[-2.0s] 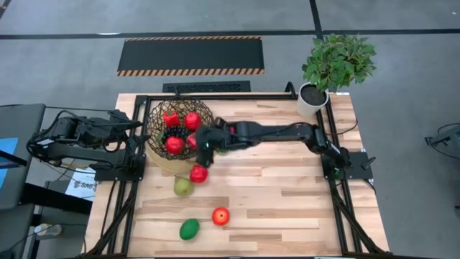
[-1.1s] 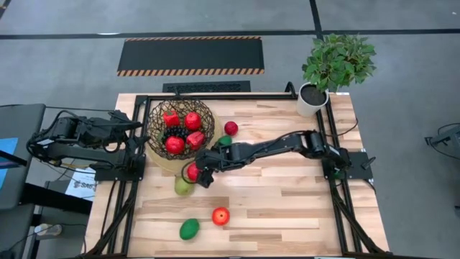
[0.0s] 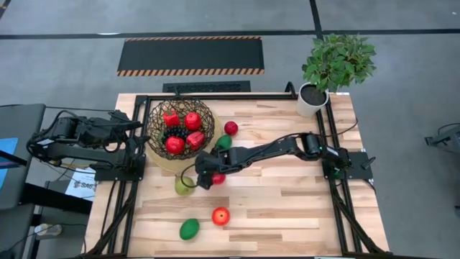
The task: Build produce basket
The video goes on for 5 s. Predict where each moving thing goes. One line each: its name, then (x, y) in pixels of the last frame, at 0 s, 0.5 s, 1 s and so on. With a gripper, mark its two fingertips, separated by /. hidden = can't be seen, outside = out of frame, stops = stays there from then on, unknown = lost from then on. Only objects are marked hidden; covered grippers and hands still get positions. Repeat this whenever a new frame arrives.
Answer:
red apple: (217, 176) (218, 178) (224, 179) hidden hidden hidden (235, 171) stops
robot's right gripper: (199, 175)/(208, 159) (207, 181)/(214, 163) (209, 185)/(216, 168) (221, 180)/(226, 161) (237, 180)/(244, 162) (247, 173)/(253, 152) (274, 147)/(287, 131) (273, 161)/(286, 146) (279, 168)/(289, 152) (280, 157)/(293, 142) (249, 156)/(261, 137)

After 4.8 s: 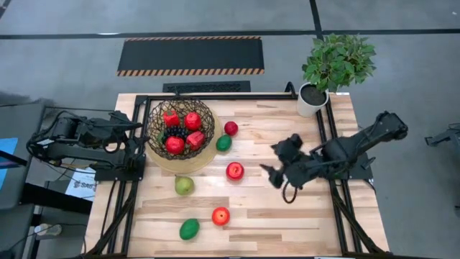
red apple: (235, 171) (235, 171) (235, 171) (234, 171) (233, 170) (229, 161) (220, 142) (211, 123) (203, 119) (202, 124) (202, 124)
robot's right gripper: (260, 164)/(271, 146) (265, 150)/(277, 131) (251, 167)/(261, 152) (231, 173)/(239, 156) (228, 176)/(235, 160) (229, 174)/(235, 161) (206, 148)/(213, 133) (204, 119)/(213, 107) (197, 124)/(206, 112) (194, 128)/(205, 115) (193, 139)/(201, 122)

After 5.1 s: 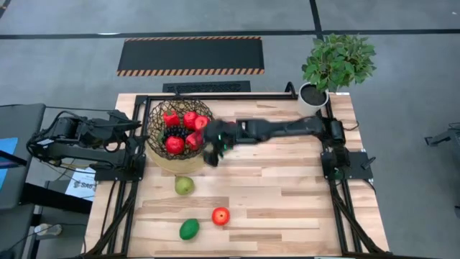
orange-red tomato: (221, 216) (221, 216) (221, 216) (222, 215) (219, 190) (201, 155) (187, 134) (185, 140) (183, 147) stops
robot's right gripper: (198, 155)/(205, 138) (212, 210)/(218, 188) (213, 227)/(218, 206) (215, 224)/(221, 206) (214, 205)/(219, 187) (182, 146)/(190, 130) (175, 139)/(183, 126) (176, 144)/(185, 130) (174, 147)/(182, 130) (172, 186)/(174, 166) (174, 197)/(176, 178)

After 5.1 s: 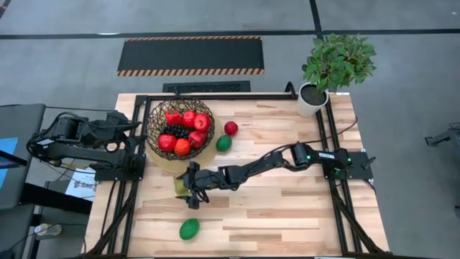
green pear: (183, 186) (181, 186) (181, 186) (165, 188) (167, 151) (167, 131) (168, 120) (171, 122) (176, 123) stops
robot's right gripper: (175, 197)/(177, 178) (178, 194)/(180, 177) (177, 194)/(179, 180) (162, 196)/(162, 180) (161, 160)/(163, 143) (158, 127)/(166, 115) (161, 125)/(170, 114) (161, 127)/(171, 113) (170, 127)/(180, 108) (221, 118)/(232, 98) (222, 154)/(230, 135)

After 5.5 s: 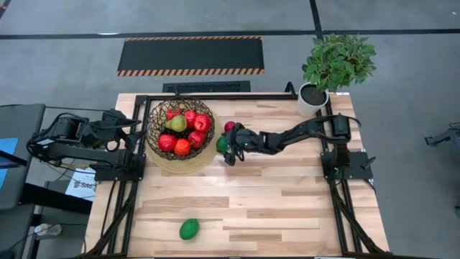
dark green lime: (224, 144) (224, 145) (223, 143) (221, 139) (214, 135) (188, 132) (184, 137) (189, 146) stops
robot's right gripper: (216, 150)/(222, 134) (218, 152)/(224, 137) (217, 152)/(222, 140) (218, 148)/(223, 135) (212, 140)/(218, 126) (179, 137)/(186, 123) (177, 140)/(185, 126) (182, 135)/(191, 117) (230, 118)/(241, 100) (231, 124)/(245, 114) (223, 128)/(236, 120)

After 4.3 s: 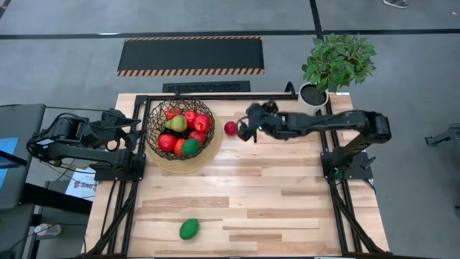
dark red plum: (231, 128) (231, 128) (232, 127) (232, 125) (221, 124) (198, 128) (173, 133) (167, 125) (163, 130) (155, 129) (155, 129)
robot's right gripper: (239, 121)/(253, 108) (223, 127)/(236, 118) (226, 131)/(240, 124) (229, 132)/(239, 127) (222, 127)/(232, 121) (198, 136)/(206, 127) (170, 141)/(179, 130) (166, 129)/(175, 119) (164, 129)/(173, 116) (169, 146)/(177, 130) (176, 221)/(172, 199)

